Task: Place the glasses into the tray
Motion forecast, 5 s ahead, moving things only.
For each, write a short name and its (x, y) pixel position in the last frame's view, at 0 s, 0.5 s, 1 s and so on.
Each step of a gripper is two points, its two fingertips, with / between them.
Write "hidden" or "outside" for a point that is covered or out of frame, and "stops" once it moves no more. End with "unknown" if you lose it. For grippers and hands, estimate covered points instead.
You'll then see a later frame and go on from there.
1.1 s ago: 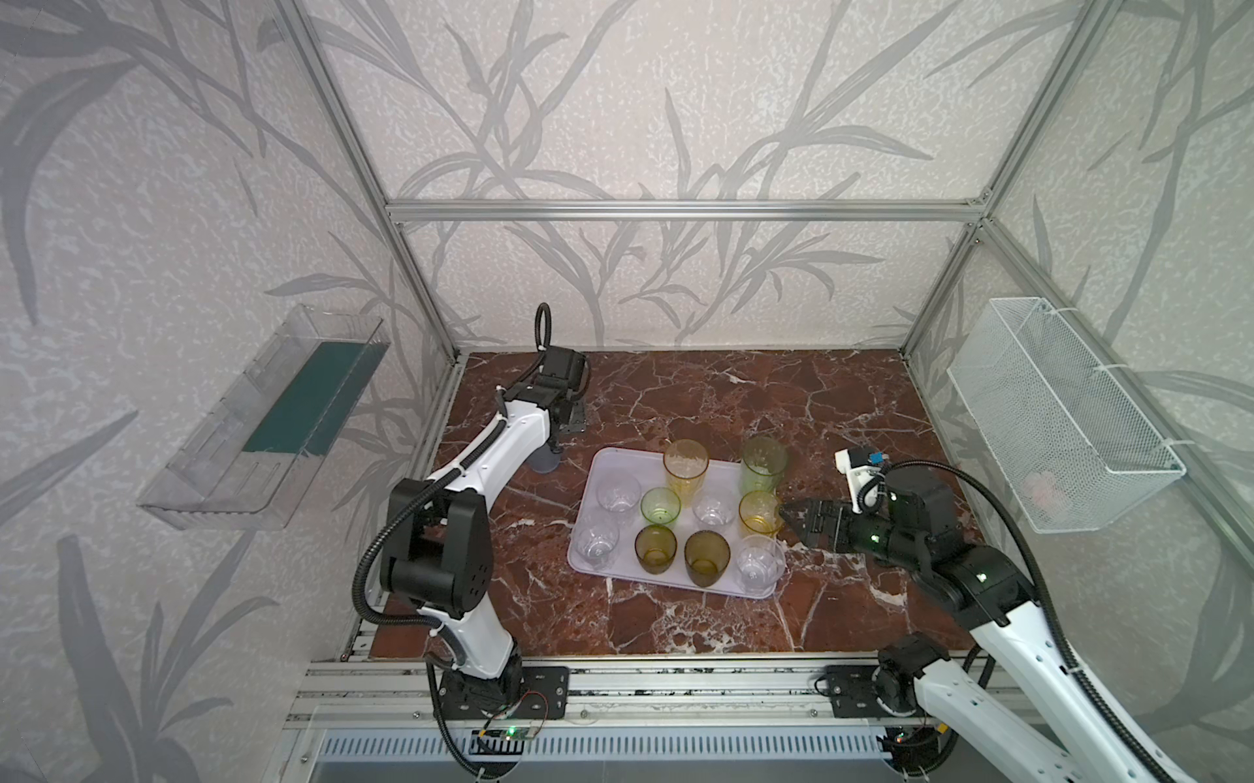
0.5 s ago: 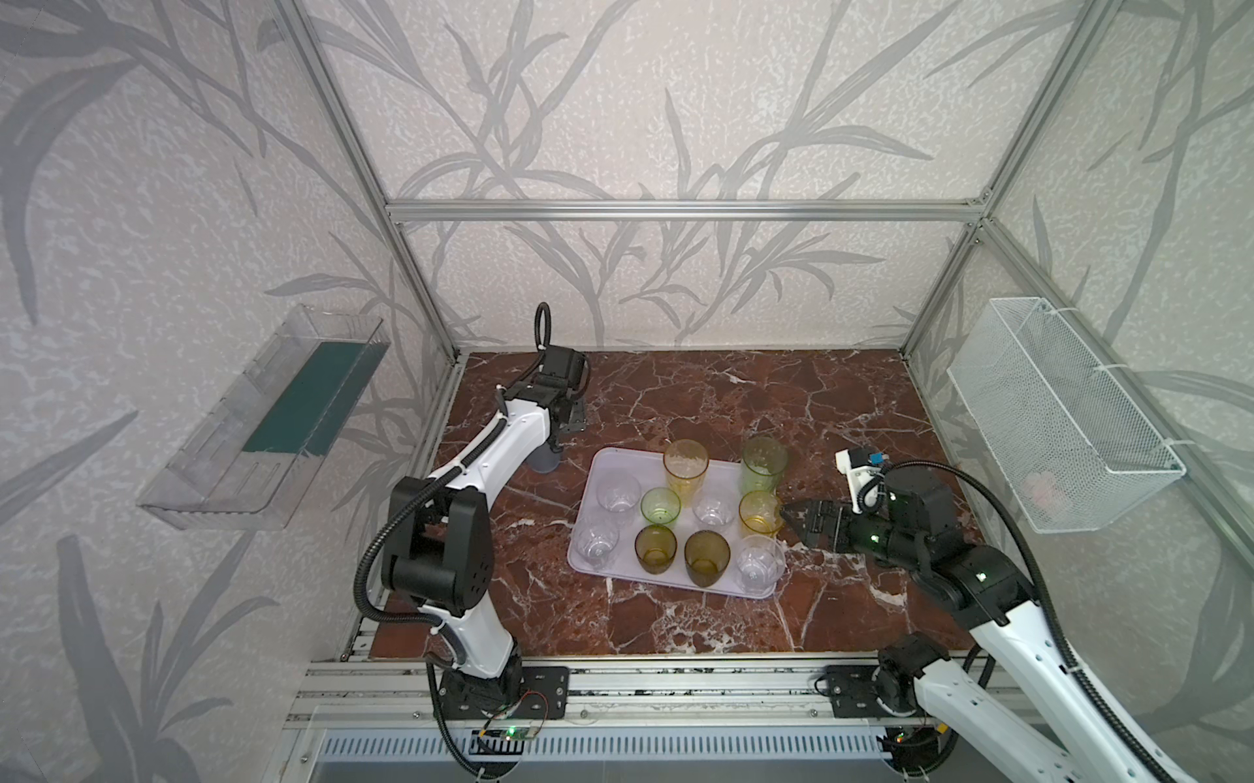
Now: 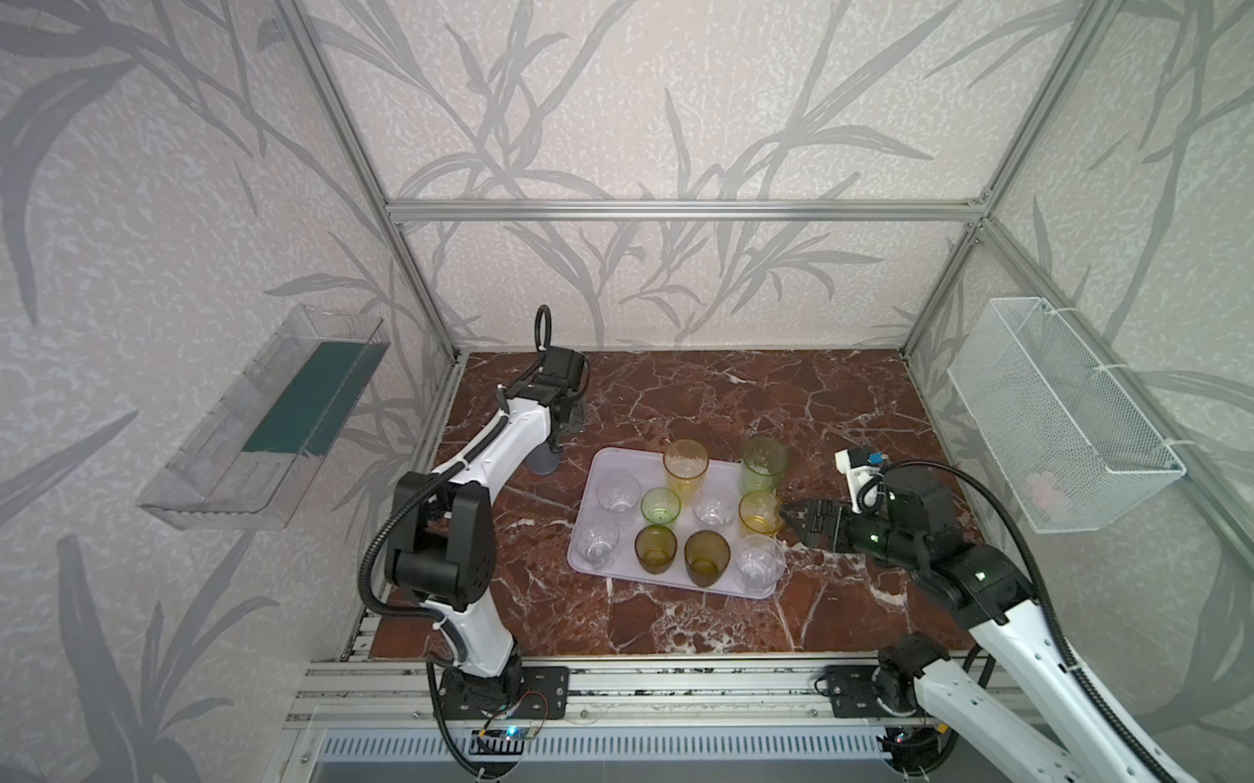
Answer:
tall blue glass: (543, 444) (546, 444) (566, 436) (590, 443) (602, 449) (611, 451) (618, 452) stops
robot's left gripper: (552, 421)/(556, 420) (560, 422)/(561, 422) (575, 413)/(576, 413) (600, 427)/(602, 427) (611, 431)/(612, 431) (621, 436)/(622, 436) (628, 440)/(629, 440) (644, 444)/(645, 444) (637, 443)/(658, 445) (619, 434)/(667, 438) (585, 409)/(638, 412)

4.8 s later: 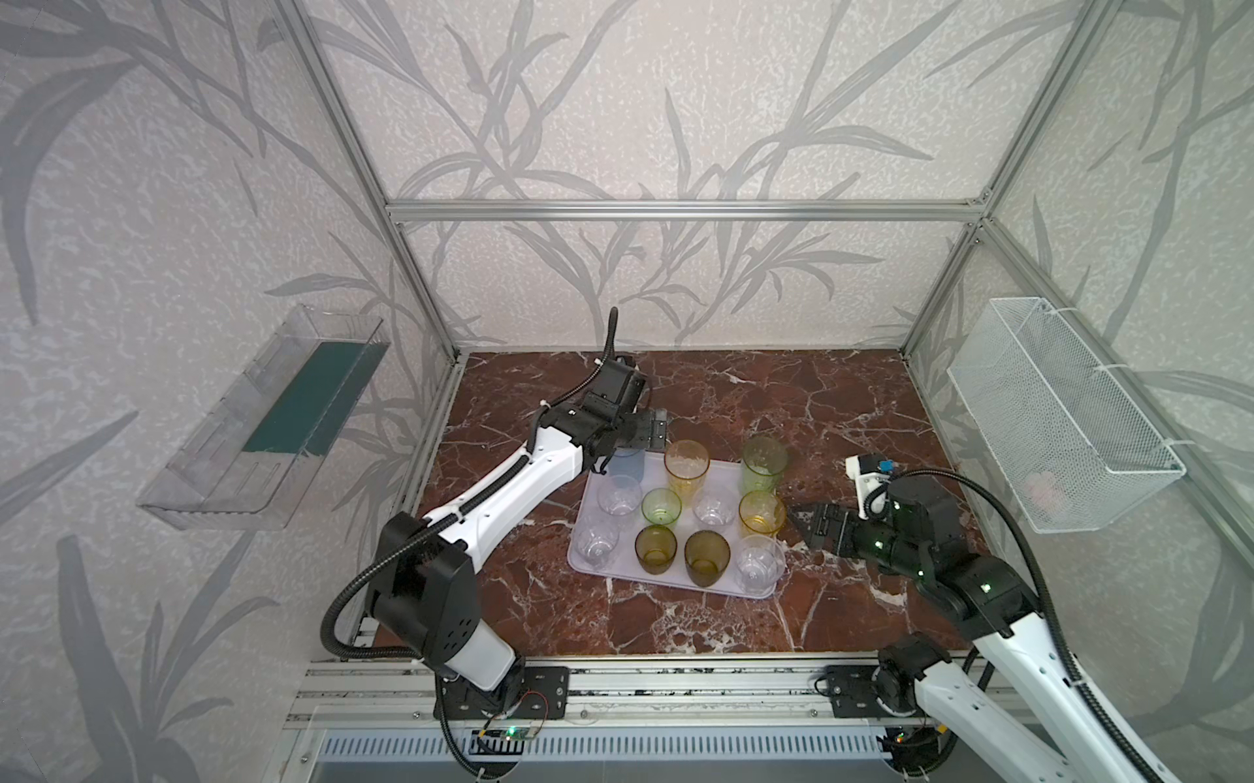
robot's left gripper: (612, 422)/(662, 426) (522, 410)/(577, 402) (486, 440)/(539, 426) (473, 457)/(524, 441) (472, 466)/(522, 450) (477, 460)/(526, 447) stops
robot's right gripper: (788, 511)/(829, 518) (790, 495)/(835, 502) (817, 464)/(866, 475) (834, 456)/(885, 471) (836, 453)/(889, 463) (827, 460)/(879, 465) (812, 453)/(862, 452) stops

